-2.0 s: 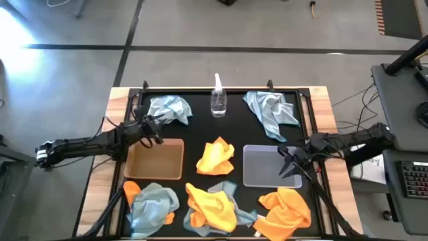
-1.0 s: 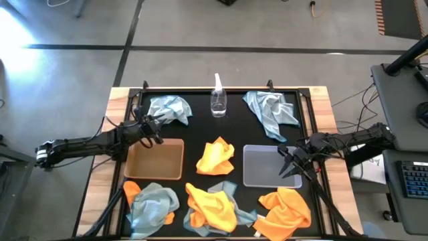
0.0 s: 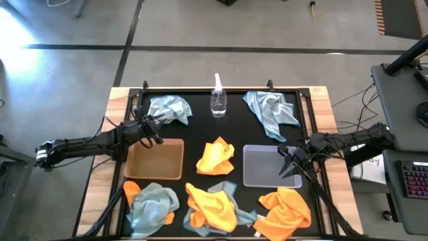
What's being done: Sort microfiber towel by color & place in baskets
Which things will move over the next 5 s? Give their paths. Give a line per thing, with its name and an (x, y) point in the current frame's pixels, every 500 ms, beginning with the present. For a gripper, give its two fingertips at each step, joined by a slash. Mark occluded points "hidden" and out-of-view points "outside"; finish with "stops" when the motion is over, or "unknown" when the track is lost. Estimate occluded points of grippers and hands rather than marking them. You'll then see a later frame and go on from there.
robot's left gripper: (165, 115)/(166, 117) (165, 115)/(166, 117) (165, 115)/(166, 117) (165, 114)/(166, 117) (165, 115)/(166, 117) (165, 115)/(166, 117) (165, 115)/(166, 117) (165, 115)/(166, 117) (165, 115)/(166, 117) (165, 111)/(167, 113) (163, 105)/(164, 107)
robot's right gripper: (280, 178)/(278, 176) (280, 178)/(278, 176) (280, 178)/(278, 176) (280, 178)/(278, 176) (281, 178)/(279, 175) (280, 173)/(278, 170) (271, 159)/(270, 156) stops

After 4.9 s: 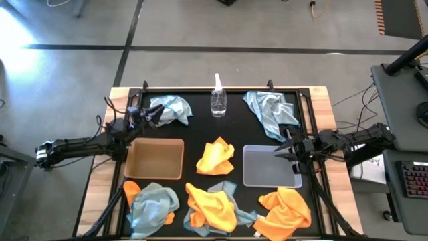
robot's left gripper: (162, 105)/(164, 107) (163, 105)/(164, 107) (163, 106)/(165, 107) (163, 106)/(164, 108) (180, 101)/(182, 104) (184, 99)/(186, 102) (184, 100)/(186, 103) (184, 100)/(185, 103) stops
robot's right gripper: (272, 157)/(271, 154) (272, 157)/(271, 154) (269, 141)/(269, 138) (273, 128)/(273, 125) (279, 121)/(280, 118) (292, 104)/(294, 102) (289, 99)/(292, 97) (283, 97)/(285, 95) (277, 102)/(279, 100) (274, 110)/(277, 105) (280, 114)/(285, 109)

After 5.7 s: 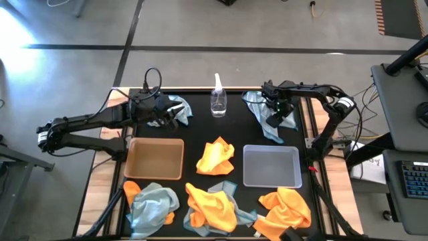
light blue microfiber towel: (270, 114) (270, 114) (269, 114) (266, 114) (261, 117) (253, 127) (255, 148) (262, 158) (269, 160) stops
robot's right gripper: (280, 121)/(284, 117) (282, 119)/(282, 119) (282, 117)/(282, 117) (277, 105)/(277, 105) (272, 96)/(272, 96) (266, 107)/(266, 107) (270, 131)/(270, 131) (286, 144)/(286, 144) (292, 134)/(292, 134) (286, 134)/(286, 134) (271, 149)/(271, 149)

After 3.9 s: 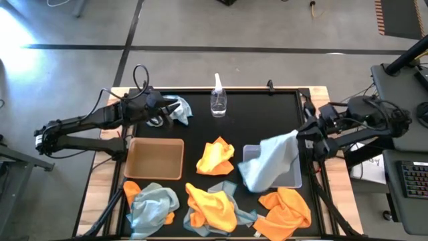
robot's left gripper: (178, 100)/(180, 103) (177, 100)/(179, 103) (177, 100)/(179, 103) (177, 100)/(179, 103) (177, 101)/(179, 104) (176, 102)/(178, 105) (176, 102)/(178, 105) (174, 112)/(175, 116) (159, 106)/(161, 109) (159, 105)/(162, 108) (164, 108)/(166, 110)
robot's right gripper: (291, 136)/(291, 136) (289, 131)/(289, 131) (273, 147)/(273, 147) (267, 158)/(267, 158) (265, 162)/(265, 160) (274, 163)/(276, 158) (255, 153)/(257, 149) (247, 147)/(248, 142) (245, 145)/(246, 140) (246, 145)/(247, 140) (248, 146)/(249, 141)

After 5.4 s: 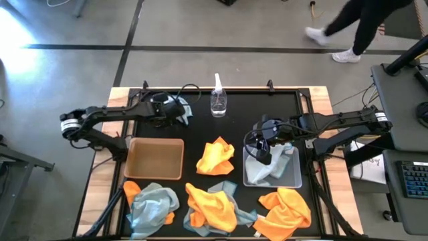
light blue microfiber towel: (169, 110) (169, 110) (169, 109) (168, 109) (168, 110) (168, 110) (170, 113) (172, 116) stops
robot's left gripper: (171, 109)/(172, 112) (170, 110)/(172, 117) (169, 104)/(169, 111) (168, 101)/(168, 108) (170, 94)/(173, 100) (156, 94)/(161, 99) (164, 106)/(168, 112) (170, 114)/(173, 120) (172, 113)/(175, 120) (173, 115)/(176, 121) (175, 118)/(175, 118)

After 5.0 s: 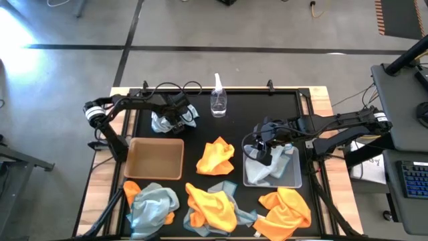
light blue microfiber towel: (174, 118) (170, 120) (188, 120) (206, 121) (221, 122) (221, 131) (221, 135) (228, 138) (235, 142) (247, 157) (254, 163)
robot's left gripper: (175, 118)/(175, 118) (170, 120)/(170, 120) (185, 116)/(185, 116) (207, 113)/(207, 113) (215, 118)/(215, 118) (217, 128)/(217, 128) (217, 132)/(217, 132) (219, 132)/(219, 132) (229, 136)/(229, 136) (248, 149)/(248, 149) (260, 156)/(260, 156)
robot's right gripper: (252, 147)/(253, 142) (252, 147)/(253, 142) (251, 141)/(253, 136) (245, 138)/(246, 133) (237, 128)/(239, 123) (234, 126)/(236, 121) (235, 125)/(237, 119) (249, 120)/(251, 115) (254, 117)/(256, 112) (258, 115)/(260, 110) (260, 116)/(262, 111)

